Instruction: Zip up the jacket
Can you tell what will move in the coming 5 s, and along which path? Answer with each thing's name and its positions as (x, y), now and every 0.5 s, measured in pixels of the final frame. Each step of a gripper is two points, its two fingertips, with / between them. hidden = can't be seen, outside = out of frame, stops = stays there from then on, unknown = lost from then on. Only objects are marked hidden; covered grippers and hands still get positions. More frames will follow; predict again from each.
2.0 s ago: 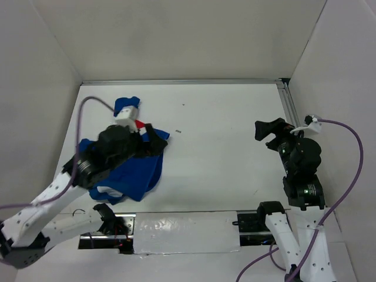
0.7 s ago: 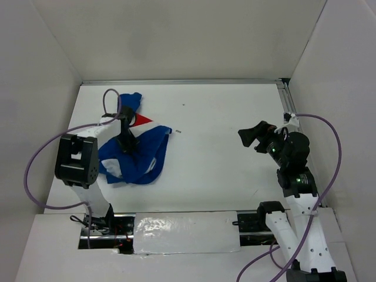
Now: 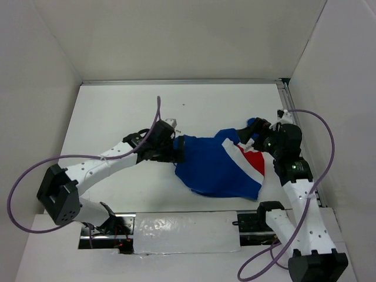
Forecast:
blue, white and red jacket: (222, 163) (222, 164) (222, 164) (206, 100) (200, 133) (206, 151) (196, 164) (195, 164) (199, 158) (209, 144) (216, 139)
robot's left gripper: (165, 158)/(183, 159) (161, 153)/(178, 149) (182, 148)/(182, 148) (154, 88)/(154, 88) (134, 117)/(134, 117) (126, 103)/(126, 103) (130, 146)/(145, 135) (164, 129)/(181, 125) (183, 133)/(183, 133) (154, 170)/(165, 166) (158, 164)/(174, 158)
robot's right gripper: (237, 132)/(253, 137) (232, 136)/(249, 143) (230, 142)/(232, 143) (245, 68)/(245, 68) (247, 97)/(247, 97) (269, 75)/(269, 75) (204, 109)/(216, 110) (212, 156)/(230, 162) (229, 174)/(229, 174) (228, 105)/(229, 106) (213, 128)/(228, 129)

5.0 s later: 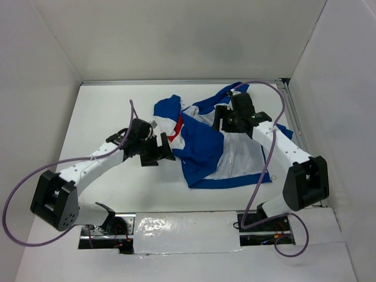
robot's left gripper: (158, 164)/(174, 158) (168, 143)/(180, 137) (169, 133)/(169, 133) (155, 129)/(162, 126) (156, 143)/(171, 140) (176, 179)/(191, 181) (189, 172)/(195, 173) (189, 174)/(196, 176) (189, 178)/(193, 178) (184, 170)/(184, 170) (159, 170)/(159, 170)
robot's right gripper: (213, 128)/(228, 129) (211, 138)/(223, 137) (193, 153)/(193, 153) (207, 179)/(222, 184) (209, 158)/(227, 162) (228, 150)/(245, 159) (243, 152)/(258, 164) (244, 152)/(259, 164) (244, 152)/(259, 164) (253, 154)/(269, 167) (254, 161)/(270, 174)

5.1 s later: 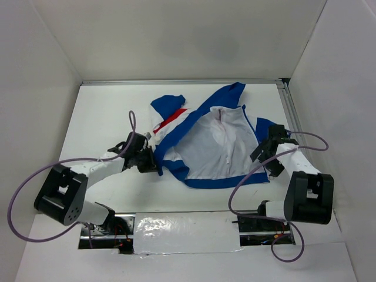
robot's left gripper: (159, 169)/(159, 169) (163, 165)/(163, 165) (167, 168)/(167, 168) (166, 174)/(166, 174) (169, 177)/(169, 177) (170, 177)/(170, 177) (170, 176)/(170, 176) (171, 180)/(171, 180) (177, 183)/(177, 183) stops
robot's right gripper: (254, 162)/(270, 175) (257, 167)/(257, 167) (215, 168)/(222, 168) (208, 171)/(224, 172) (203, 166)/(217, 172) (204, 164)/(215, 170) (207, 165)/(210, 167) (213, 167)/(213, 167) (217, 192)/(225, 191) (210, 189)/(223, 191) (216, 186)/(226, 189)

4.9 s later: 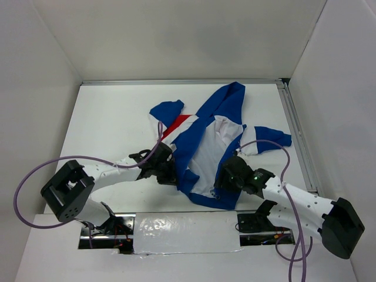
robot's left gripper: (179, 184)/(179, 184) (179, 184)/(179, 184) (179, 183)/(179, 183) (193, 172)/(193, 172) (196, 169)/(196, 169) (196, 171)/(196, 171) (197, 172)/(197, 172) (198, 175)/(198, 175) (191, 173)/(191, 173) (174, 193)/(174, 193) (174, 192)/(174, 192)
robot's right gripper: (214, 185)/(226, 188) (214, 187)/(219, 188) (214, 186)/(214, 186) (208, 166)/(208, 166) (205, 165)/(205, 165) (204, 170)/(204, 170) (202, 171)/(203, 171) (204, 170)/(204, 170) (208, 168)/(209, 168) (198, 194)/(204, 193) (195, 195)/(202, 194)

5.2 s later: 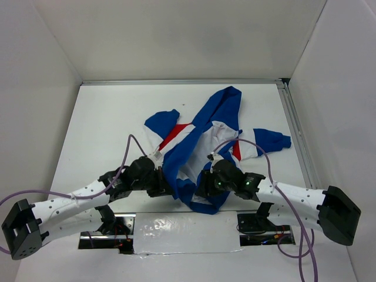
robot's left gripper: (174, 192)/(174, 192) (175, 192)/(175, 192) (175, 193)/(175, 193) (176, 194)/(176, 194) (189, 168)/(189, 168) (188, 165)/(188, 165) (191, 165)/(191, 165) (192, 168)/(192, 168) stops
robot's right gripper: (195, 193)/(202, 192) (196, 193)/(200, 193) (196, 192)/(199, 191) (196, 191)/(196, 191) (198, 168)/(198, 168) (200, 172)/(200, 172) (200, 174)/(200, 174) (200, 172)/(200, 172) (201, 174)/(201, 174) stops

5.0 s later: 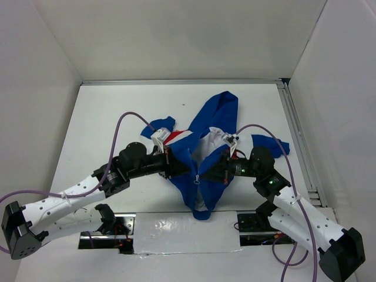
robot's left gripper: (190, 168)/(190, 168) (190, 169)/(190, 169) (191, 169)/(191, 169) (192, 171)/(192, 171) (193, 174)/(193, 175) (195, 176)/(195, 176) (195, 175)/(195, 175) (195, 178)/(195, 178) (192, 180)/(192, 180) (191, 176)/(191, 176) (191, 176)/(191, 176)
robot's right gripper: (200, 176)/(200, 176) (200, 176)/(200, 176) (199, 174)/(199, 174) (200, 172)/(200, 172) (200, 176)/(200, 176) (199, 175)/(199, 175) (199, 172)/(199, 172) (198, 170)/(198, 170) (196, 175)/(202, 171) (194, 188)/(205, 178) (188, 184)/(198, 175)

